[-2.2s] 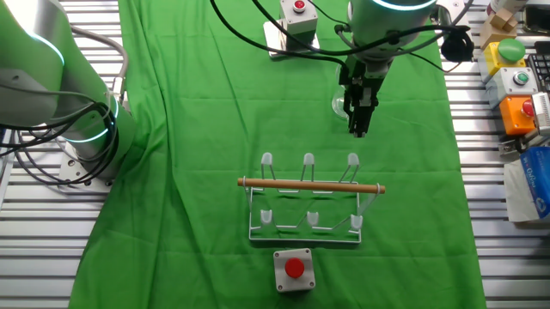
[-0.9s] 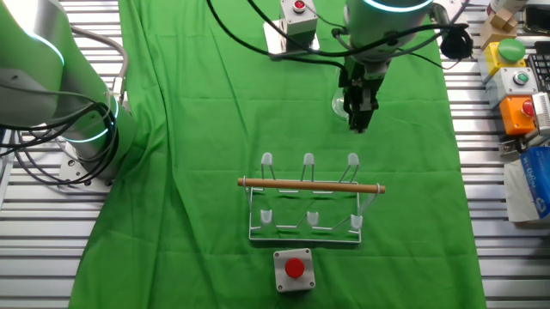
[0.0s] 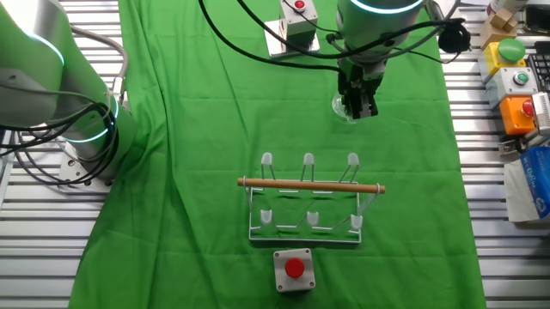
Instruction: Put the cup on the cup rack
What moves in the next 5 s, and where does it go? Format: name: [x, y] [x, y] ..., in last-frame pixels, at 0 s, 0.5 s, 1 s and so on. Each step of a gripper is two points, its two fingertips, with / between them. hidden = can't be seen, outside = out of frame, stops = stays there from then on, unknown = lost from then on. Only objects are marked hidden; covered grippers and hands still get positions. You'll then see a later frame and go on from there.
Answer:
gripper: [350, 111]/[350, 112] [350, 111]/[350, 111] [350, 111]/[350, 111] [350, 111]/[350, 111] [349, 111]/[349, 111] [350, 109]/[350, 109] [361, 87]/[361, 87] [369, 80]/[369, 80] [377, 75]/[388, 81] [371, 70]/[388, 79] [367, 71]/[384, 79]

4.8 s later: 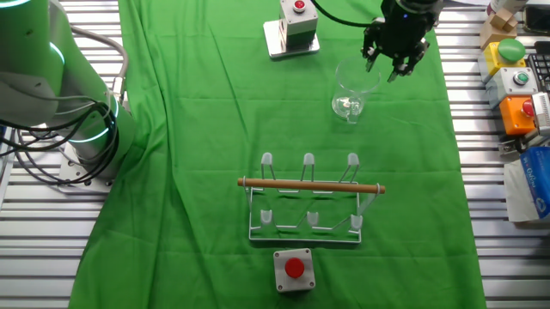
clear glass mug: [353, 91] [350, 90] [342, 88] [337, 88] [346, 87] [360, 94] [360, 96] [361, 98] [362, 100] [363, 102] [363, 106]
gripper: [370, 70]/[387, 78] [363, 74]/[379, 82] [359, 78]/[363, 80] [351, 79]/[353, 80] [364, 75]/[365, 75] [375, 79]/[377, 79] [375, 83]/[376, 83] [375, 83]/[376, 83] [376, 85]/[378, 86] [375, 86]/[376, 86] [365, 87]/[381, 89]

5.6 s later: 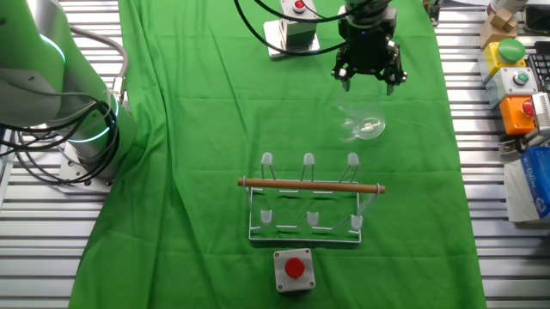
clear glass mug: [363, 110] [352, 115] [345, 118] [345, 117] [345, 116] [346, 115] [346, 115] [347, 115] [347, 115] [347, 116] [346, 120]
gripper: [349, 88]/[386, 92] [347, 89]/[384, 93] [346, 89]/[382, 93] [344, 86]/[379, 91] [346, 83]/[381, 89] [351, 81]/[386, 88] stops

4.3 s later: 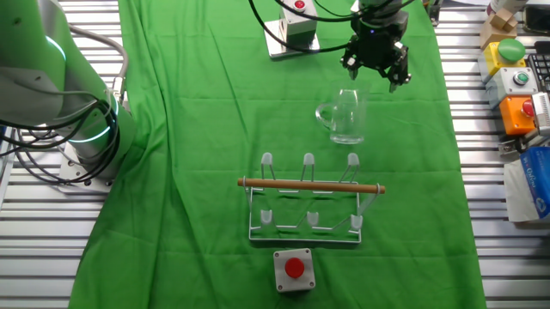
gripper: [356, 77]/[390, 88] [354, 79]/[387, 91] [356, 79]/[389, 91] [364, 77]/[399, 92] [361, 92]/[399, 106] [359, 94]/[397, 107] [358, 94]/[396, 109] [359, 93]/[396, 108] [357, 95]/[396, 106] [352, 100]/[390, 108] [353, 118]/[389, 125]

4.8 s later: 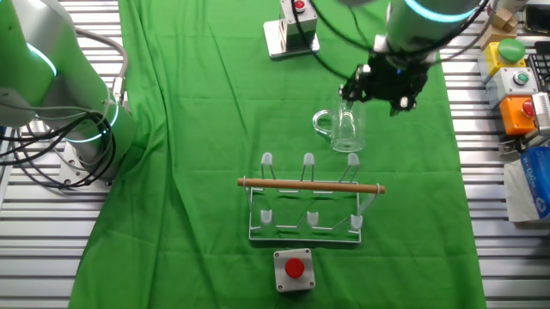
gripper: [351, 111]/[389, 118] [346, 122]/[391, 130] [343, 126]/[387, 136] [341, 126]/[385, 135] [345, 127]/[380, 137] [345, 127]/[380, 137] [345, 127]/[379, 137] [346, 127]/[380, 136] [346, 128]/[381, 135] [339, 131]/[381, 138] [338, 135]/[380, 140]

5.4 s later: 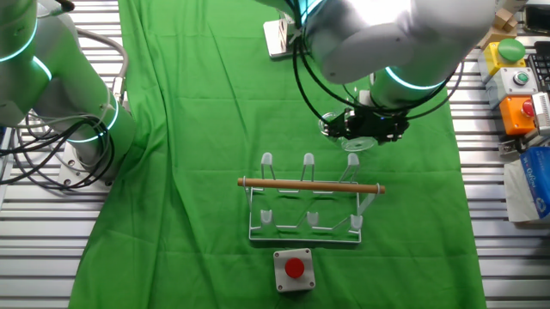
clear glass mug: [353, 119] [354, 119] [354, 119] [355, 119] [357, 119] [357, 118] [357, 118] [357, 118] [358, 118] [369, 112] [370, 114]
gripper: [335, 138]/[378, 141] [337, 139]/[379, 143] [337, 139]/[380, 143] [341, 139]/[377, 145] [342, 138]/[375, 145] [342, 138]/[375, 146] [342, 138]/[375, 146] [342, 138]/[375, 146] [344, 139]/[376, 146] [353, 133]/[386, 143] [354, 133]/[387, 143]

